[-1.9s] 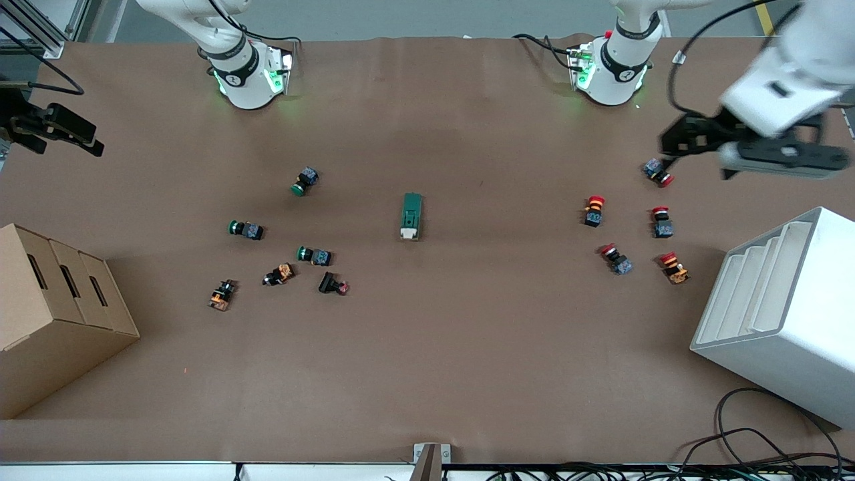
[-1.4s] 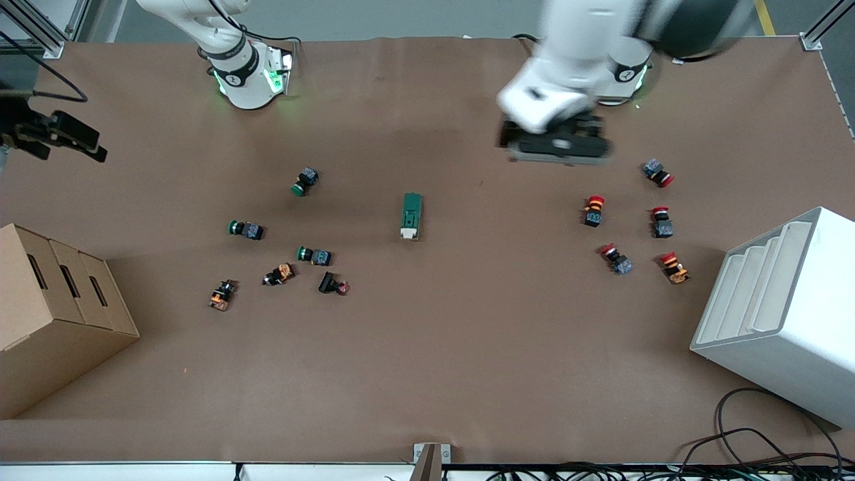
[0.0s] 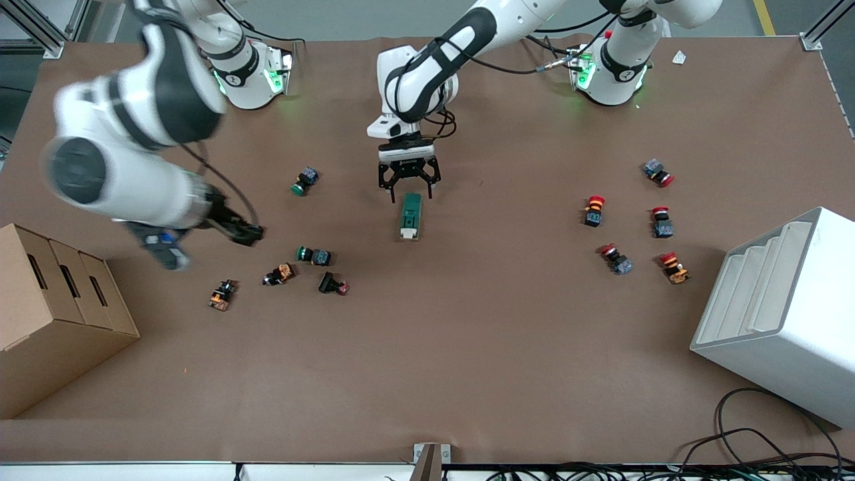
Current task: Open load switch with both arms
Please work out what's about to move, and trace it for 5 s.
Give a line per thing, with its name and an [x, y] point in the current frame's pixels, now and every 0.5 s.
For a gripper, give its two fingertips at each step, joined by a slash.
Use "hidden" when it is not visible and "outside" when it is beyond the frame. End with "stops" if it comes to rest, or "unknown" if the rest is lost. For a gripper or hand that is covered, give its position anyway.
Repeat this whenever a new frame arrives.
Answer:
robot's left gripper: [396, 201]/[429, 197] [398, 197]/[431, 195] [400, 192]/[432, 193] [402, 194]/[434, 194] [399, 193]/[431, 193] [400, 193]/[431, 195] [400, 193]/[431, 195] [400, 193]/[431, 195] [400, 193]/[431, 195] [394, 196]/[427, 194] [379, 193]/[415, 184]
robot's right gripper: [227, 201]/[258, 232] [324, 217]/[340, 254] [374, 240]/[381, 275] [397, 218]/[404, 252] [398, 196]/[407, 229] [403, 176]/[412, 210] [401, 168]/[411, 201] [403, 165]/[413, 197] [385, 182]/[398, 214] [282, 228]/[310, 258] [177, 231]/[218, 247]

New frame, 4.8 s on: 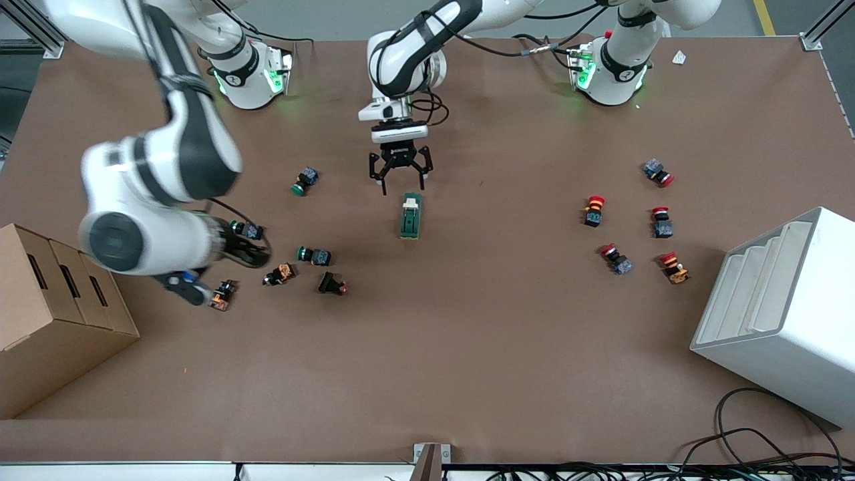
robot's left gripper: [386, 194]/[420, 189] [378, 195]/[416, 183] [426, 197]/[471, 184] [568, 200]/[619, 189] [652, 180]/[707, 173] [694, 159]/[751, 160] [689, 140]/[745, 141] [689, 142]/[744, 143] stops
robot's right gripper: [224, 226]/[261, 250] [140, 244]/[184, 253] [108, 252]/[153, 259] [100, 251]/[147, 257] [93, 244]/[140, 250] [85, 244]/[133, 250] [71, 241]/[121, 247] [62, 228]/[113, 233] [61, 209]/[113, 214] [64, 208]/[116, 212] [55, 210]/[107, 215]

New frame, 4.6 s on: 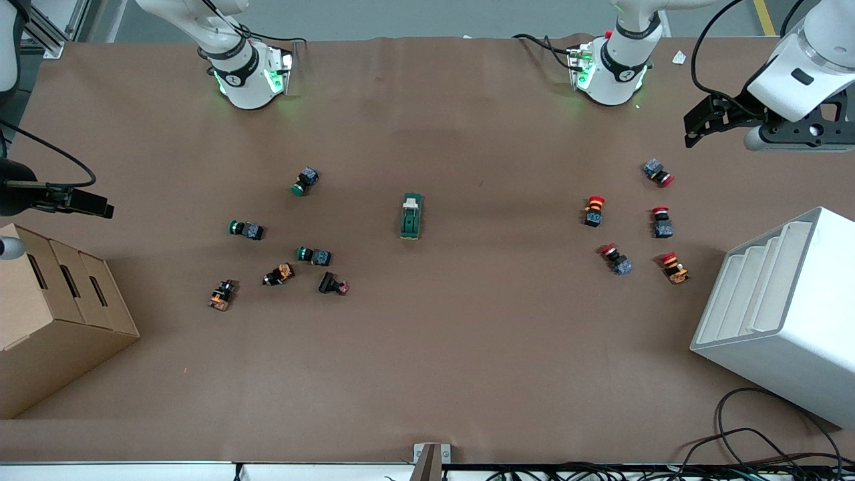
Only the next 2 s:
robot's right gripper: [59, 208]/[111, 212] [53, 213]/[106, 218] [50, 200]/[104, 205] [43, 162]/[98, 167] [42, 137]/[96, 141]

